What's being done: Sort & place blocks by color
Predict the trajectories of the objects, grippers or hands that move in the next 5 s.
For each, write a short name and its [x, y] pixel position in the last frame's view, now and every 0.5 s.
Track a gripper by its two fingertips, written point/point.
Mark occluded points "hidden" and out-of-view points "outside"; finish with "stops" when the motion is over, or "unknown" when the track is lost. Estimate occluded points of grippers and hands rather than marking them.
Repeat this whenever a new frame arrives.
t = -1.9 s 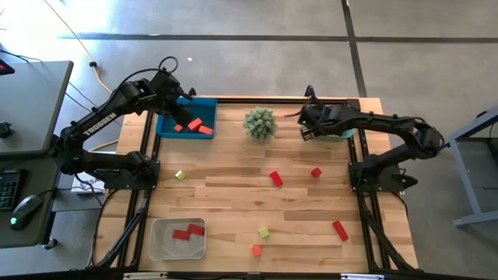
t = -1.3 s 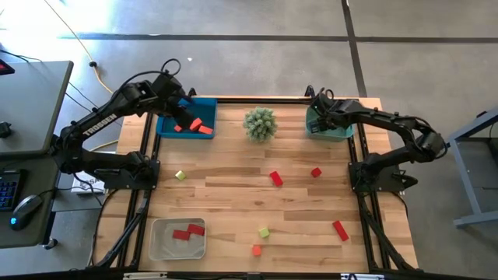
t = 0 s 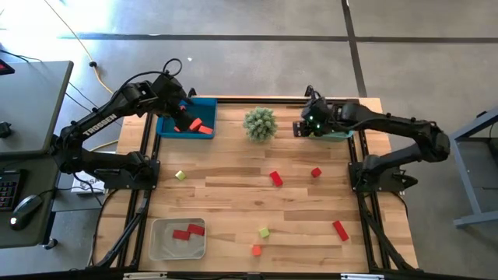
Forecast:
long red block: [340, 230] [340, 230] [340, 230] [340, 230] [340, 230] hidden hidden hidden hidden [321, 230] [308, 213]
robot's left gripper: [181, 109]/[187, 115] [181, 110]/[187, 116] [181, 109]/[187, 116] [181, 109]/[187, 116] [181, 110]/[188, 116] [181, 110]/[188, 116] [181, 110]/[188, 116] [181, 110]/[188, 116] [181, 110]/[188, 116] [181, 110]/[188, 116] [188, 117]/[194, 123]
robot's right gripper: [300, 131]/[309, 130] [302, 164]/[312, 162] [312, 190]/[322, 186] [325, 205]/[334, 200] [333, 220]/[342, 215] [336, 230]/[346, 226] [336, 232]/[345, 227] [337, 232]/[345, 229] [338, 229]/[342, 227] [328, 228]/[331, 227] [302, 213]/[305, 213]

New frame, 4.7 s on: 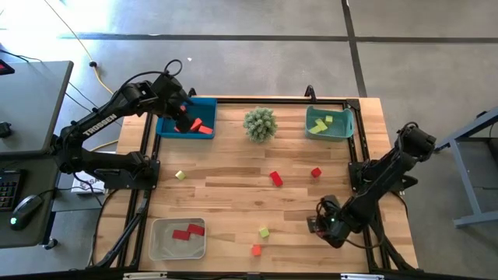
long red block: [321, 230] [299, 201] [278, 171] [260, 146] [252, 135] [244, 124] [245, 125] [245, 126] [246, 124] [244, 122] [236, 134]
robot's left gripper: [184, 113]/[190, 119] [191, 121]/[196, 127] [206, 129]/[207, 135] [221, 131]/[220, 137] [228, 129]/[226, 137] [237, 121]/[236, 128] [247, 123]/[245, 131] stops
robot's right gripper: [318, 225]/[321, 225] [293, 203]/[296, 203] [269, 169]/[272, 168] [256, 144]/[258, 142] [246, 126]/[247, 122] [243, 125]/[244, 121] [244, 126]/[245, 123] [244, 127]/[245, 124] [244, 123]/[245, 120] [242, 121]/[243, 118] [239, 122]/[241, 119]

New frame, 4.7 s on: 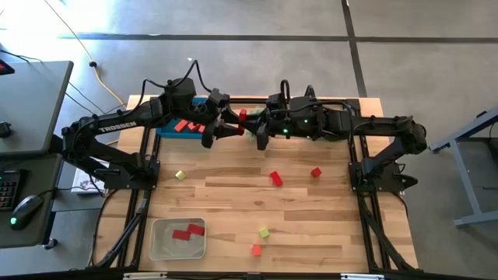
long red block: [242, 122] [232, 142] [221, 161] [206, 192] [187, 232] hidden hidden hidden hidden hidden hidden
robot's left gripper: [247, 124]/[245, 132] [246, 128]/[245, 131] [233, 152]/[232, 155] [197, 192]/[197, 196] [179, 223]/[179, 227] [169, 235]/[168, 240] [171, 235]/[169, 246] [174, 235]/[172, 247] [181, 238]/[180, 250] [183, 237]/[181, 249] [185, 236]/[183, 248]
robot's right gripper: [240, 121]/[242, 119] [239, 124]/[241, 121] [241, 132]/[245, 123] [245, 132]/[250, 124] [250, 133]/[254, 124] [253, 150]/[259, 142] [259, 190]/[266, 182] [263, 219]/[271, 211] [258, 230]/[266, 223] [259, 233]/[267, 226] [261, 236]/[269, 230]

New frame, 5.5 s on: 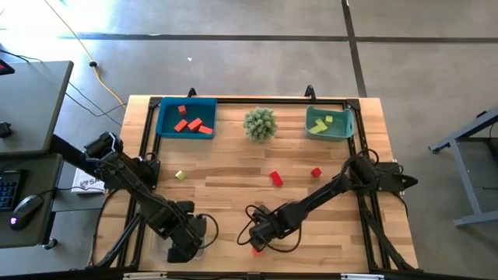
robot's left gripper: [189, 231]/[188, 243] [200, 219]/[199, 230] [215, 191]/[216, 202] [226, 175]/[229, 185] [251, 164]/[252, 174] [250, 151]/[253, 160] [234, 149]/[237, 159] [219, 138]/[222, 147] [213, 134]/[216, 143] stops
robot's right gripper: [262, 235]/[266, 231] [255, 204]/[258, 200] [267, 153]/[270, 149] [294, 120]/[298, 116] [315, 110]/[319, 107] [320, 121]/[325, 119] [319, 124]/[326, 120] [303, 129]/[312, 126] [281, 147]/[288, 143] [273, 165]/[282, 160] [273, 180]/[282, 175]

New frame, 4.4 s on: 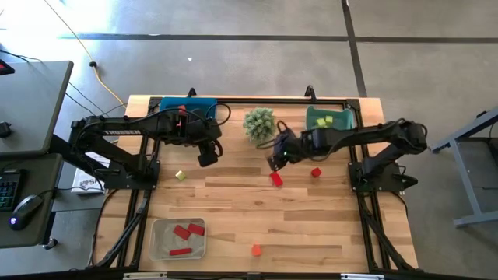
red rectangular block: [275, 179] hidden hidden hidden [254, 166] [250, 156] [247, 144] [246, 139] [247, 140] hidden hidden
robot's left gripper: [213, 134]/[216, 143] [213, 134]/[216, 143] [213, 134]/[216, 143] [214, 137]/[217, 146] [214, 136]/[219, 142] [225, 134]/[231, 137] [229, 133]/[235, 135] [237, 135]/[243, 137] [241, 136]/[245, 138] [243, 139]/[244, 139] [238, 149]/[239, 150]
robot's right gripper: [274, 160]/[284, 155] [273, 179]/[282, 174] [274, 186]/[283, 181] [277, 185]/[281, 183] [260, 178]/[263, 175] [252, 164]/[253, 159] [246, 146]/[247, 141] [246, 142]/[247, 137] [246, 142]/[247, 137] [247, 143]/[248, 137] [247, 153]/[251, 143]

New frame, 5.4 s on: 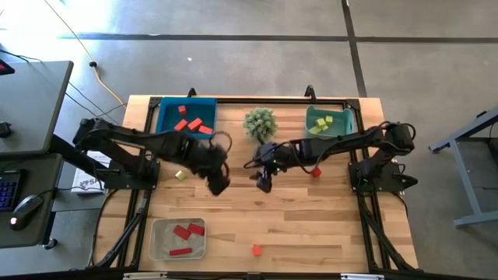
orange cube: [257, 250] [257, 250] [257, 250] [257, 250] [257, 250] [257, 250] [257, 251] [255, 249] [251, 233] [246, 207] [242, 179]
robot's left gripper: [223, 176]/[224, 178] [194, 223]/[195, 225] [181, 236]/[182, 239] [173, 237]/[175, 243] [173, 237]/[175, 246] [173, 237]/[175, 246] [176, 234]/[179, 243] [180, 231]/[183, 240] [188, 223]/[192, 231] [201, 201]/[204, 209] [210, 176]/[213, 184]
robot's right gripper: [250, 178]/[253, 168] [255, 211]/[258, 200] [256, 236]/[257, 225] [255, 249]/[254, 236] [257, 252]/[255, 240] [258, 258]/[255, 245] [258, 258]/[255, 246] [256, 255]/[254, 247] [252, 247]/[251, 241] [245, 213]/[244, 207] [240, 177]/[240, 171]

